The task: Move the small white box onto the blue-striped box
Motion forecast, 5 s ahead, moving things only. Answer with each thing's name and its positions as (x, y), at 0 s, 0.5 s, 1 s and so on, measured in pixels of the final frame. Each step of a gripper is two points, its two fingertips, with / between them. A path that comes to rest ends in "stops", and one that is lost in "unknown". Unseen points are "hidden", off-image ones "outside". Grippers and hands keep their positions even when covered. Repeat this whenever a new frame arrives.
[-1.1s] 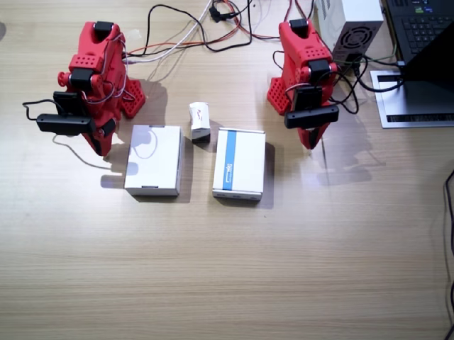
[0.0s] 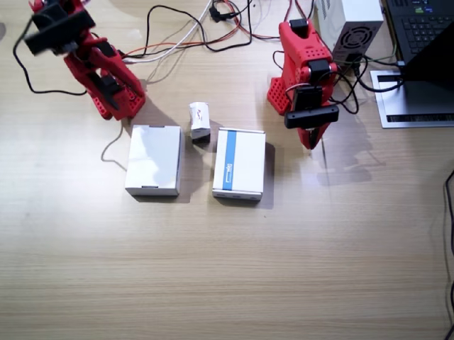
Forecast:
small white box: (200, 123) (200, 123) (200, 123) (200, 123) (194, 128) (184, 135) (169, 139) (160, 141) stops
left gripper: (118, 110)/(143, 96) (177, 132)/(206, 116) (186, 119)/(215, 100) (185, 127)/(213, 113) (184, 132)/(204, 123) (174, 138)/(193, 128) (160, 146)/(186, 135) (130, 153)/(163, 146) (84, 157)/(120, 160) (81, 162)/(100, 168) (95, 161)/(102, 162)
right gripper: (309, 149)/(312, 149) (309, 149)/(312, 149) (309, 149)/(312, 149) (309, 149)/(313, 149) (309, 149)/(313, 149) (309, 149)/(313, 149) (306, 154)/(318, 150) (268, 149)/(292, 144) (188, 130)/(224, 133) (148, 138)/(186, 141) (152, 138)/(176, 141)

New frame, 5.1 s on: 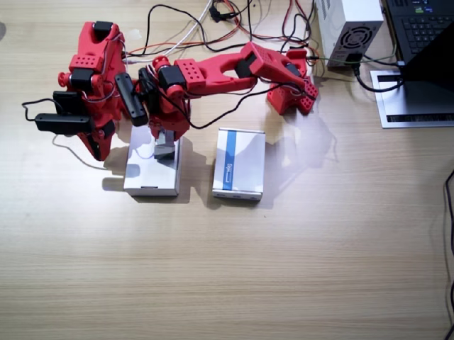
small white box: (165, 140) (192, 154) (222, 157) (246, 160) stops
left gripper: (99, 160)/(103, 160) (103, 161)/(107, 160) (109, 160)/(113, 160) (115, 159)/(120, 159) (120, 156)/(124, 155) (119, 156)/(123, 155) (111, 157)/(115, 156) stops
right gripper: (155, 138)/(175, 140) (182, 153)/(201, 150) (213, 155)/(234, 150) (255, 152)/(273, 147) (320, 138)/(325, 137) (306, 149)/(310, 149) stops

